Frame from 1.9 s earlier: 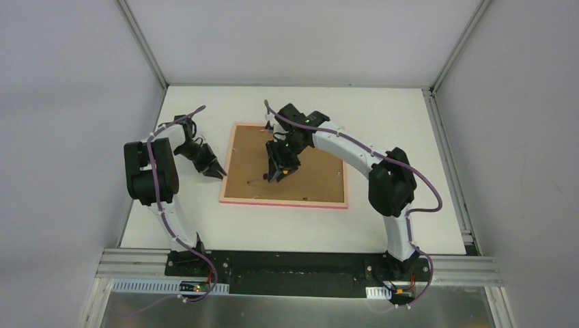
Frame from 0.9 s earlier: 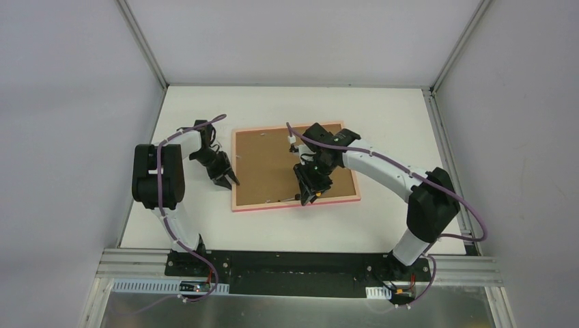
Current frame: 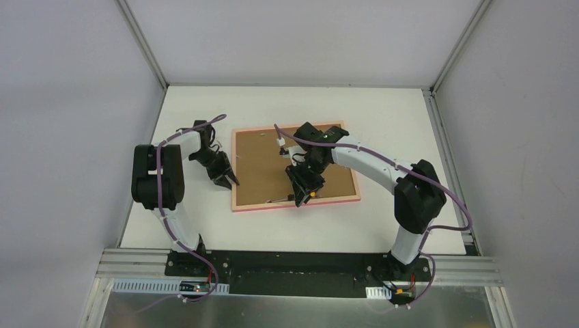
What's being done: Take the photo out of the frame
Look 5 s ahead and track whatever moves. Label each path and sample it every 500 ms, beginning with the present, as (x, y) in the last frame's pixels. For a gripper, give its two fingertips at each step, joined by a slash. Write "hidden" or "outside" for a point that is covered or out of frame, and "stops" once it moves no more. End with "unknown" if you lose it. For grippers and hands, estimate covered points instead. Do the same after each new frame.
pink picture frame: (295, 167) (295, 166) (295, 168) (293, 174) (292, 178) stops
black and yellow screwdriver: (293, 198) (286, 194) (289, 166) (289, 164) (289, 181) (288, 200) (263, 207) (256, 209) stops
brown backing board: (295, 167) (295, 166) (295, 168) (293, 174) (292, 178) stops
robot's left gripper: (233, 186)/(238, 183) (234, 187)/(238, 184) (236, 190)/(240, 187) (239, 204)/(243, 201) (250, 225)/(253, 222) (240, 211)/(257, 197) (217, 199)/(233, 182) (222, 193)/(231, 184) (227, 192)/(229, 190) stops
robot's right gripper: (298, 205)/(303, 202) (292, 203)/(297, 199) (285, 173)/(292, 172) (288, 170)/(295, 170) (302, 197)/(310, 196) (292, 211)/(299, 210) (262, 218)/(269, 216) (254, 220)/(262, 218) (255, 222)/(263, 219) (255, 222)/(262, 219) (253, 216)/(260, 213)

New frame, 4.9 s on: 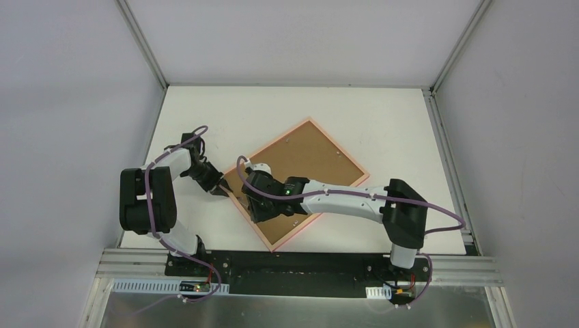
black and yellow screwdriver: (254, 208) (257, 197) (257, 187) (258, 182) (258, 195) (257, 194) (256, 194) (259, 190) (264, 183) (311, 179) (382, 188)
robot's left gripper: (228, 194)/(230, 191) (228, 194)/(230, 191) (229, 195)/(231, 193) (229, 195)/(231, 193) (229, 195)/(231, 193) (229, 195)/(231, 193) (229, 195)/(231, 193) (229, 196)/(231, 193) (229, 196)/(231, 193) (225, 195)/(232, 188) (245, 202)/(256, 195)
robot's right gripper: (253, 217)/(261, 214) (250, 202)/(258, 200) (249, 190)/(257, 188) (251, 184)/(259, 183) (253, 200)/(260, 197) (252, 200)/(260, 198) (250, 199)/(257, 197) (248, 195)/(255, 193) (247, 190)/(255, 187) (321, 175)/(329, 176) (375, 189)/(383, 192)

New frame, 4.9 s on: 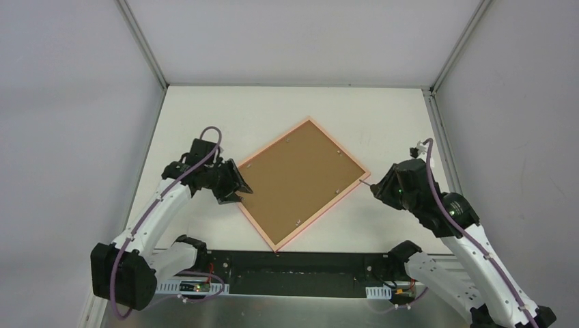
black and yellow screwdriver: (381, 191) (389, 163) (395, 132) (387, 115) (382, 129) (380, 143) stops
robot's left gripper: (241, 198)/(251, 190) (256, 209)/(267, 202) (264, 188)/(277, 184) (258, 179)/(273, 180) (260, 176)/(275, 177) (260, 176)/(275, 178) (254, 182)/(270, 184) (269, 197)/(286, 198) (311, 211)/(324, 217) (313, 209)/(322, 215) (317, 212)/(320, 214)
robot's right gripper: (374, 189)/(381, 192) (378, 160)/(385, 165) (391, 127)/(391, 134) (390, 111)/(387, 117) (393, 128)/(392, 135) (393, 136)/(393, 146) (397, 137)/(399, 157) (360, 168)/(377, 185) (375, 181)/(391, 198) (387, 183)/(403, 200) (388, 186)/(404, 204)

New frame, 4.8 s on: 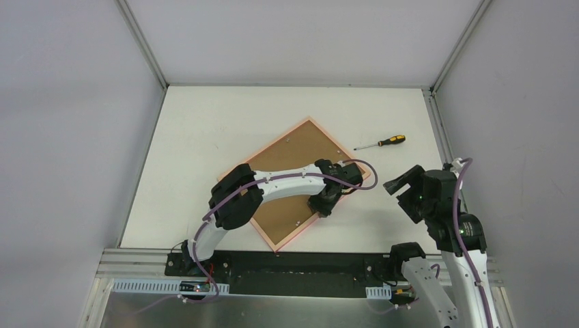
pink picture frame: (294, 182) (294, 182) (293, 181) (293, 181) (293, 180) (295, 176) (296, 171) (297, 168) (298, 166) (294, 158) (271, 139)
brown backing board: (294, 182) (294, 182) (293, 181) (293, 181) (293, 180) (295, 176) (296, 171) (297, 168) (298, 166) (294, 158) hidden
robot's left gripper: (315, 211)/(320, 215) (316, 211)/(319, 213) (318, 206)/(321, 208) (319, 204)/(321, 207) (314, 193)/(328, 204) (313, 182)/(333, 205) (311, 172)/(322, 191) (311, 173)/(317, 187) (310, 173)/(312, 178) (299, 157)/(301, 162) (271, 126)/(276, 131)
robot's right gripper: (386, 184)/(402, 202) (391, 189)/(408, 211) (354, 178)/(364, 199) (338, 177)/(343, 191) (337, 174)/(339, 180) (339, 168)/(342, 174) (341, 166)/(344, 173) (341, 163)/(343, 170) (341, 161)/(344, 169) (360, 116)/(376, 140) (376, 128)/(392, 151)

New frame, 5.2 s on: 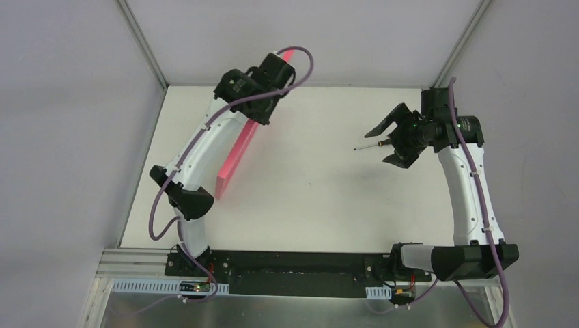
pink picture frame: (252, 128) (216, 141) (210, 131) (210, 122) (204, 124) (201, 126) (206, 122) stops
robot's left gripper: (250, 111)/(255, 115) (201, 99)/(207, 98) (183, 93)/(188, 89) (187, 101)/(190, 97) (178, 131)/(179, 126) (185, 137)/(185, 132) (196, 146)/(195, 141) (202, 152)/(201, 146) (208, 160)/(208, 136) (215, 169)/(228, 147) (210, 180)/(230, 163)
robot's right gripper: (367, 136)/(384, 159) (344, 145)/(364, 166) (338, 149)/(360, 169) (336, 158)/(357, 178) (331, 161)/(353, 180) (335, 179)/(359, 196) (339, 188)/(364, 205) (342, 197)/(368, 213) (342, 196)/(367, 212) (321, 180)/(345, 193) (264, 142)/(284, 154)

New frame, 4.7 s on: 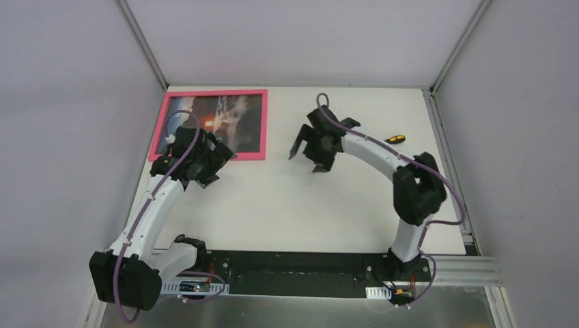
robot's left gripper: (217, 175)/(234, 155) (205, 190)/(228, 175) (197, 187)/(224, 176) (196, 188)/(224, 177) (197, 187)/(224, 176) (194, 181)/(222, 170) (195, 182)/(223, 170) (212, 174)/(229, 152) (204, 165)/(209, 142) (204, 161)/(206, 148) (203, 157)/(203, 152)
robot's right gripper: (291, 158)/(313, 170) (257, 136)/(276, 147) (260, 137)/(270, 142) (263, 137)/(268, 139) (263, 135)/(268, 136) (254, 120)/(256, 121) (252, 121)/(264, 124) (287, 158)/(311, 163) (324, 168)/(348, 177) (332, 165)/(356, 175) (330, 167)/(354, 177)

